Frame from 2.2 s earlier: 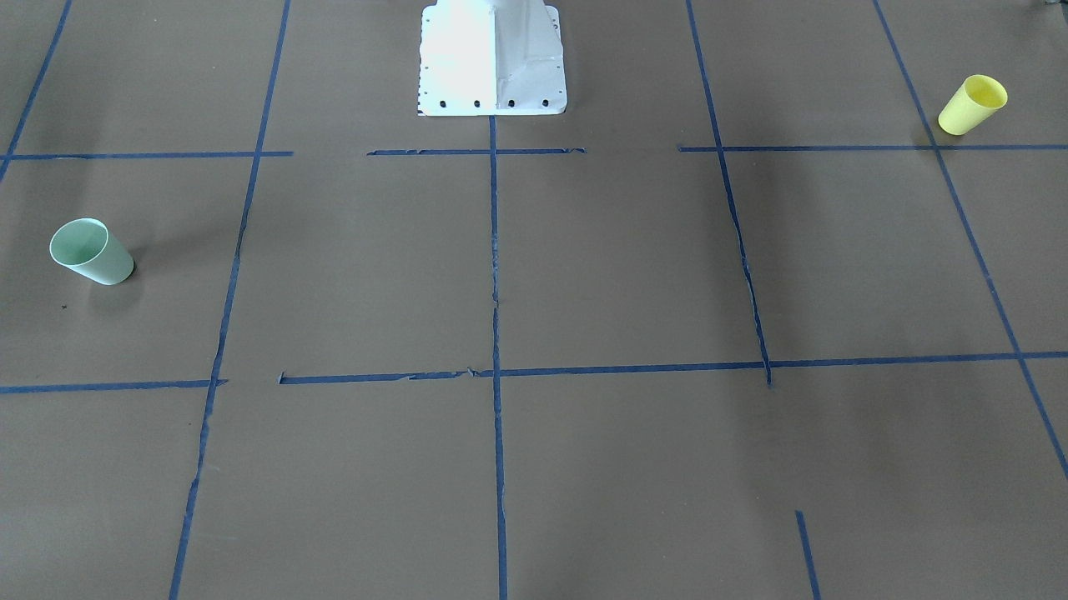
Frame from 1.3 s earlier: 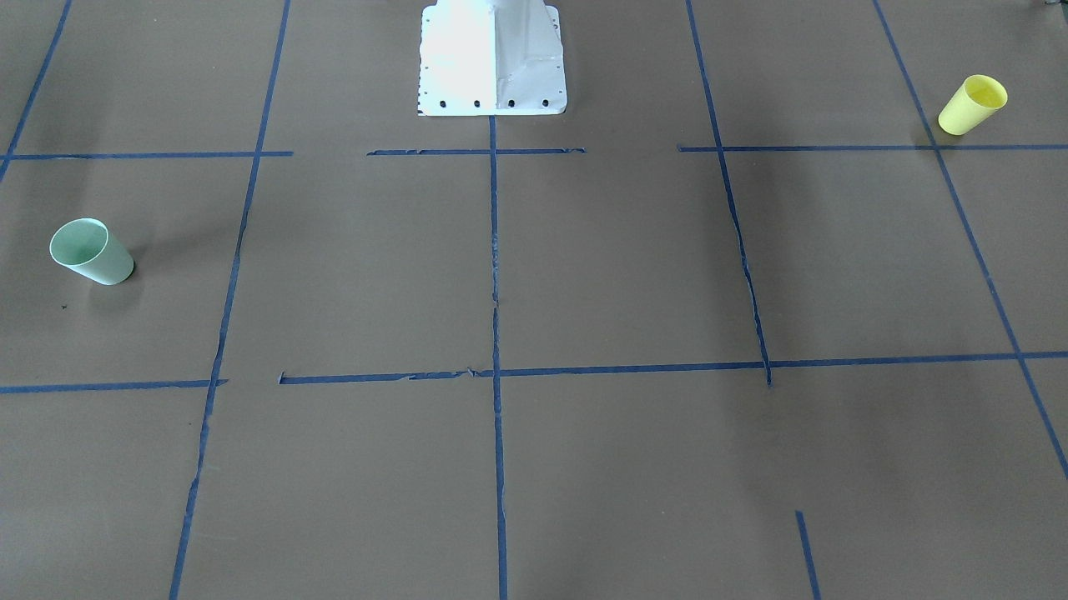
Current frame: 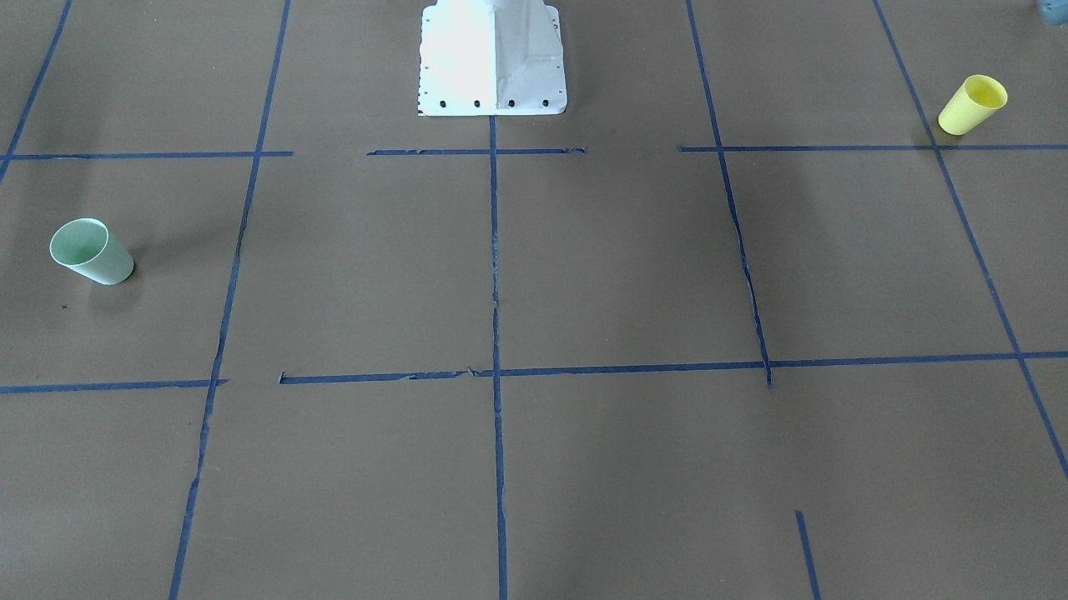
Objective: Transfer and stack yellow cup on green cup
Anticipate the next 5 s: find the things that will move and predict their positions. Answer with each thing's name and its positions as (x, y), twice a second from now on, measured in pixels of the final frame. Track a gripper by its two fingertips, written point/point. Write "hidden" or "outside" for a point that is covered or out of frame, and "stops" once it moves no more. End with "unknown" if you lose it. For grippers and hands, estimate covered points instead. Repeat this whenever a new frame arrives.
robot's left gripper: outside (1066, 189)/(994, 214) (1014, 173)/(961, 214) (987, 135)/(954, 187) (953, 98)/(944, 150) (923, 90)/(936, 131) (927, 95)/(947, 129) (937, 88)/(952, 122) (938, 91)/(949, 127) (946, 85)/(955, 122) (960, 82)/(968, 119)

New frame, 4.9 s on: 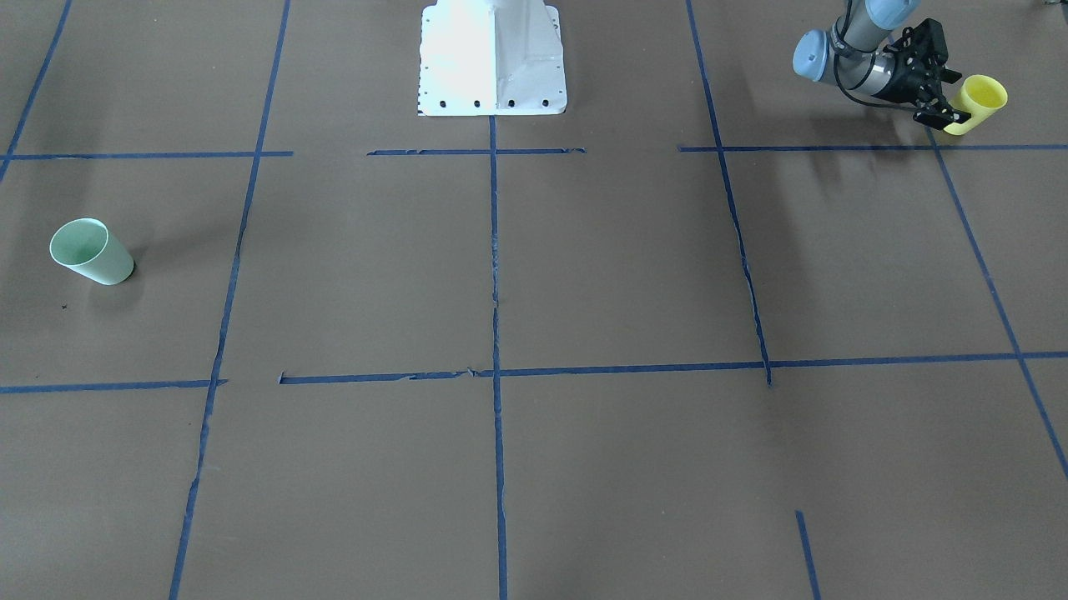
yellow cup: (973, 105) (976, 104) (979, 102) (990, 99) (1006, 94) (1022, 90) hidden hidden hidden hidden (1023, 412)
robot's left gripper: (957, 82)/(965, 120) (965, 83)/(972, 121) (975, 88)/(981, 126) (985, 93)/(992, 128) (996, 95)/(1001, 123) (1026, 89)/(1029, 119) (1066, 124)/(1066, 155) outside outside outside (1043, 419)/(994, 437)

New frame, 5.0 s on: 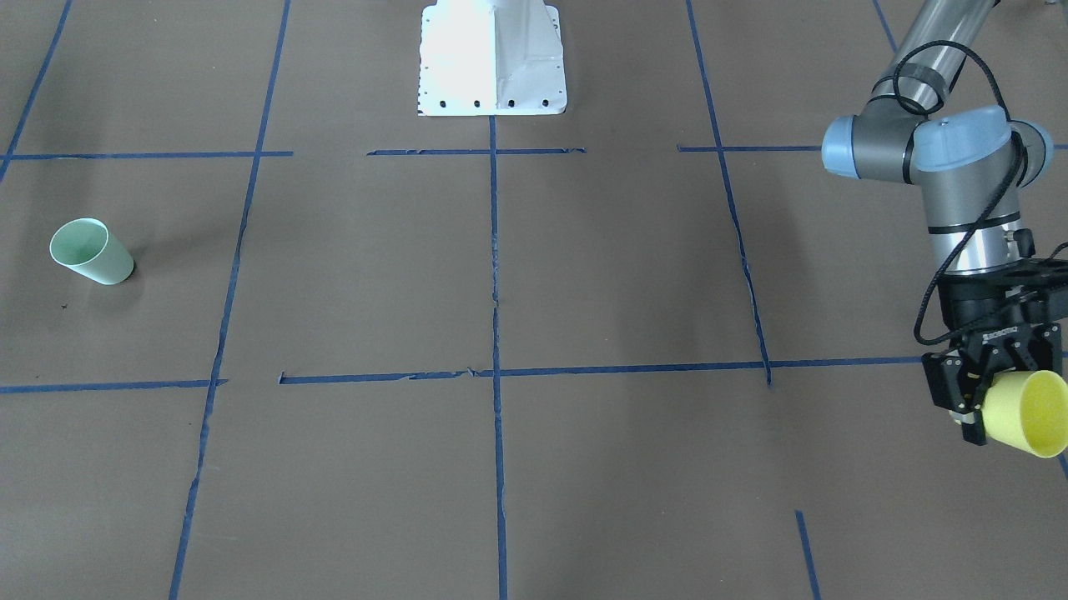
yellow cup: (1023, 412) (836, 382) (650, 352) (579, 333) (509, 315) (460, 301) stops
robot's left gripper: (1035, 423)/(986, 440) (846, 443)/(782, 443) (670, 391)/(608, 385) (554, 325)/(491, 325) (505, 336)/(444, 339) (495, 337)/(435, 340) stops
robot's right gripper: outside outside outside outside (69, 261)/outside (204, 288)/(117, 300) (332, 337)/(237, 343) (435, 346)/(340, 351) (469, 317)/(379, 322) (468, 310)/(380, 313) (459, 304)/(379, 307)

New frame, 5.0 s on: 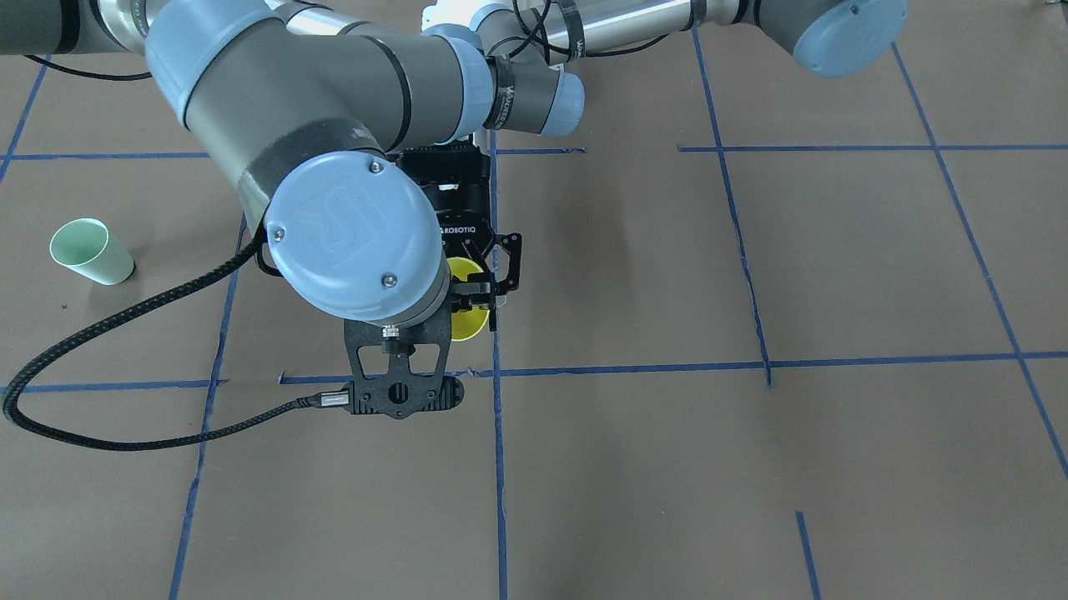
yellow cup: (457, 298) (457, 298) (457, 298) (457, 298) (457, 296) (456, 295) (456, 293) (448, 293) (438, 295) (350, 317) (162, 309)
robot's left gripper: (491, 332)/(433, 334) (491, 332)/(433, 335) (491, 332)/(433, 334) (490, 331)/(432, 334) (490, 330)/(433, 333) (490, 330)/(432, 333) (500, 328)/(430, 331) (513, 326)/(435, 330) (529, 331)/(453, 336) (546, 336)/(471, 338) (636, 389)/(557, 384)
robot's right gripper: (458, 304)/(380, 306) (441, 294)/(389, 295) (439, 289)/(400, 290) (437, 289)/(401, 291) (430, 292)/(402, 293) (422, 292)/(413, 292) (416, 295)/(409, 295) (413, 293)/(406, 294) (395, 291)/(390, 291) (301, 316)/(296, 316) (103, 321)/(98, 322)

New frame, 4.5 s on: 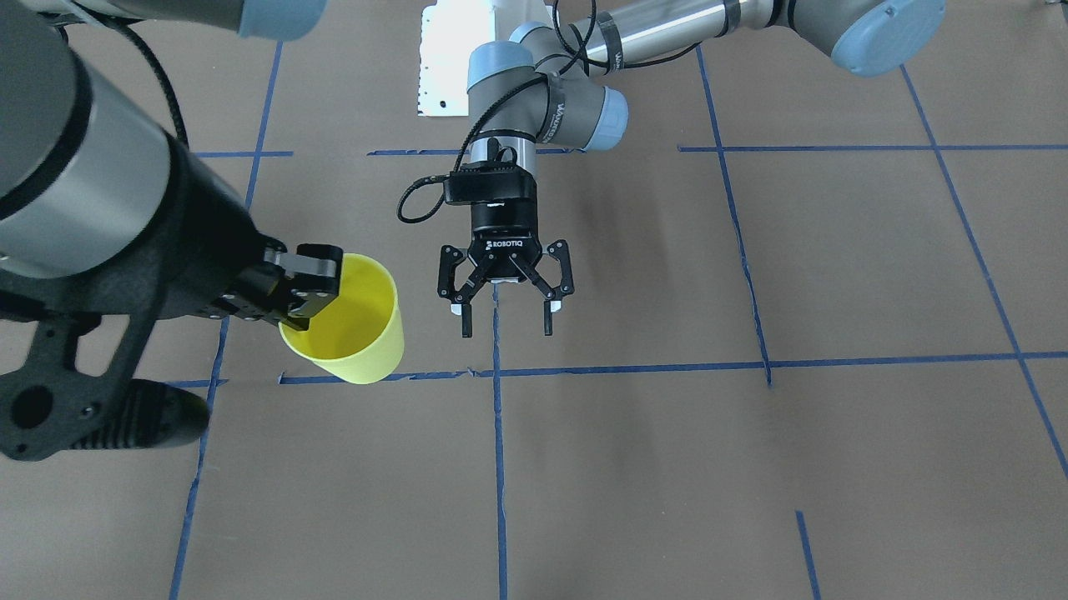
yellow cup: (345, 318) (152, 308) (19, 290) (12, 255) (5, 220) (7, 197) (29, 204) (47, 211) (54, 219) (67, 230) (82, 244)
robot's left gripper: (548, 337)/(473, 339) (642, 391)/(563, 386) (762, 425)/(682, 410) (891, 422)/(808, 401) (990, 350)/(902, 335) (999, 289)/(917, 281) (974, 270)/(899, 267) (973, 268)/(897, 265) (972, 267)/(896, 264) (971, 267)/(895, 264) (984, 281)/(908, 271)
robot's right gripper: (292, 318)/(287, 318) (91, 320)/(86, 321) outside outside outside outside outside (12, 210)/(9, 210) (21, 217)/(18, 217) (41, 218)/(10, 223) (2, 207)/outside

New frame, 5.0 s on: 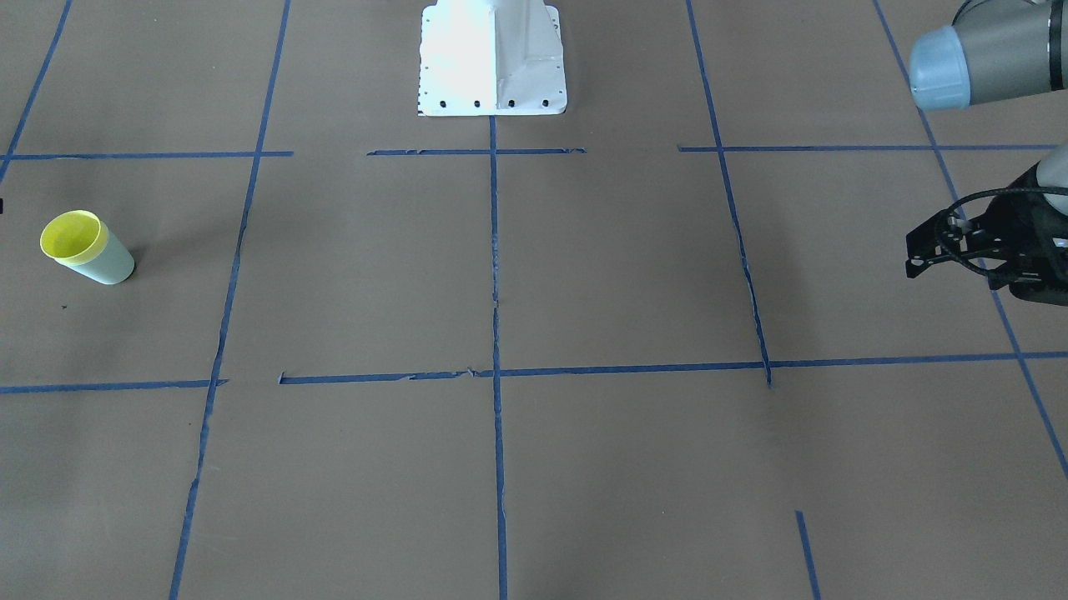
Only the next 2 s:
robot's left gripper: (989, 283)/(913, 272) outside/(1053, 279) outside outside outside

